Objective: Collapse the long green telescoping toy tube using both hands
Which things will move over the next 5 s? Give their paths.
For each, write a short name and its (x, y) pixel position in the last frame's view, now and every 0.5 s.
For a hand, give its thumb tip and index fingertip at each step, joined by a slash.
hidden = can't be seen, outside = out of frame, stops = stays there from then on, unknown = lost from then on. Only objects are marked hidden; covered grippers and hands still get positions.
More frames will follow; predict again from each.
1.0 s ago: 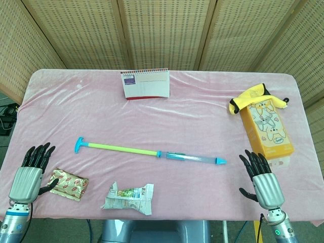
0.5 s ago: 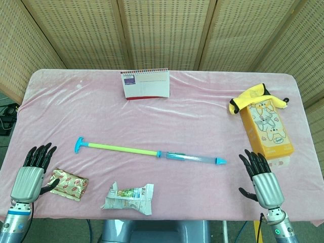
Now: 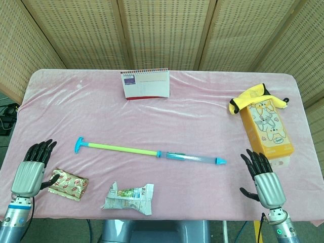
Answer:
left robot hand: (59, 175)/(56, 142) (71, 158)/(72, 137) (84, 149)/(86, 139) (87, 149)/(89, 140) (89, 149)/(91, 140) (91, 148)/(92, 142) (89, 142)/(91, 138) (86, 137)/(88, 132) (84, 134)/(85, 129) stops
right robot hand: (240, 188)/(241, 154) (240, 188)/(240, 155) (241, 187)/(241, 154) (242, 187)/(243, 153) (242, 186)/(244, 152) (241, 186)/(243, 152) (239, 186)/(240, 153) (236, 181)/(239, 150) (230, 178)/(233, 156) (227, 180)/(229, 160) (226, 179)/(226, 162)

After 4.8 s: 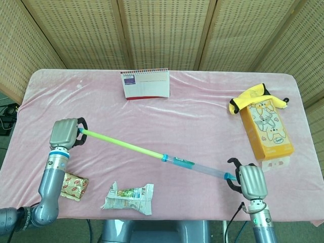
green and blue telescoping toy tube: (154, 154) (155, 152) (152, 151) (152, 151) (152, 150) (149, 152) (146, 154) (145, 156) stops
left robot hand: (86, 134)/(87, 130) (87, 134)/(88, 129) (84, 133)/(85, 129) (87, 136)/(88, 132) (91, 140)/(92, 135) (100, 145)/(101, 141) (106, 149)/(107, 145) (108, 150)/(110, 146) (108, 151)/(110, 147) (98, 159)/(99, 131) (81, 166)/(80, 132)
right robot hand: (227, 179)/(228, 161) (224, 181)/(224, 164) (224, 177)/(225, 165) (221, 172)/(222, 163) (216, 167)/(216, 160) (202, 165)/(201, 157) (191, 166)/(191, 158) (186, 169)/(185, 161) (185, 170)/(184, 161) (197, 169)/(194, 143) (218, 179)/(216, 147)

